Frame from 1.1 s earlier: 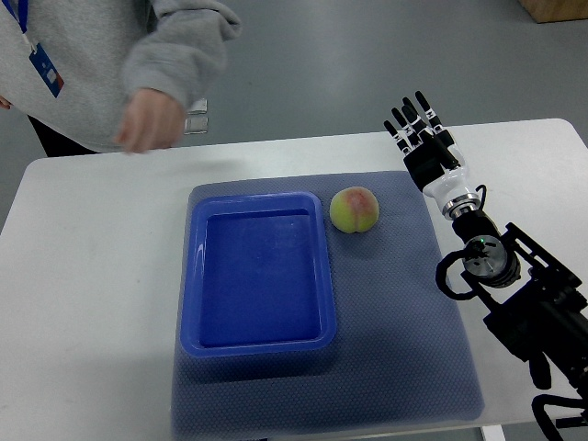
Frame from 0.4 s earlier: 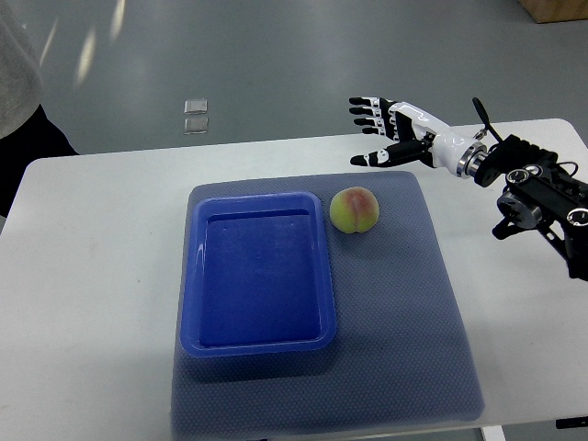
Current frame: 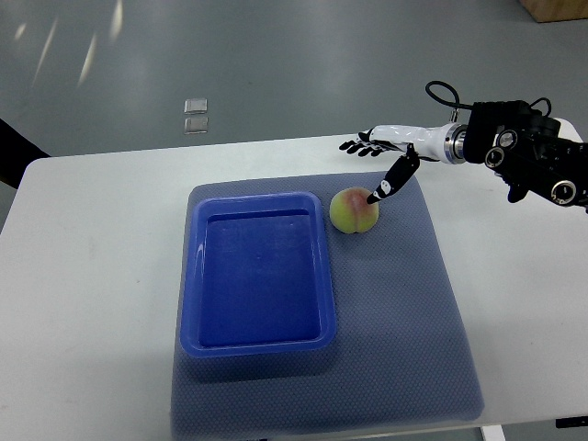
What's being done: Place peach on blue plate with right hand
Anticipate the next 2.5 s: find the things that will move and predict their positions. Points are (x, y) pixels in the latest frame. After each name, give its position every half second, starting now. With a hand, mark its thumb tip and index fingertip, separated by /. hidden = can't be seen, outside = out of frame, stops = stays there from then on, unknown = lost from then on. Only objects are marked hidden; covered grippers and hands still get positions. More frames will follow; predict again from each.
yellow-red peach: (354, 209) (354, 210) (356, 214) (310, 233) (263, 252) (243, 261)
right robot hand: (369, 200)/(341, 147) (355, 230)/(325, 179) (351, 231)/(332, 199) (308, 251)/(283, 217) (264, 272)/(234, 235) (273, 204)/(248, 148)

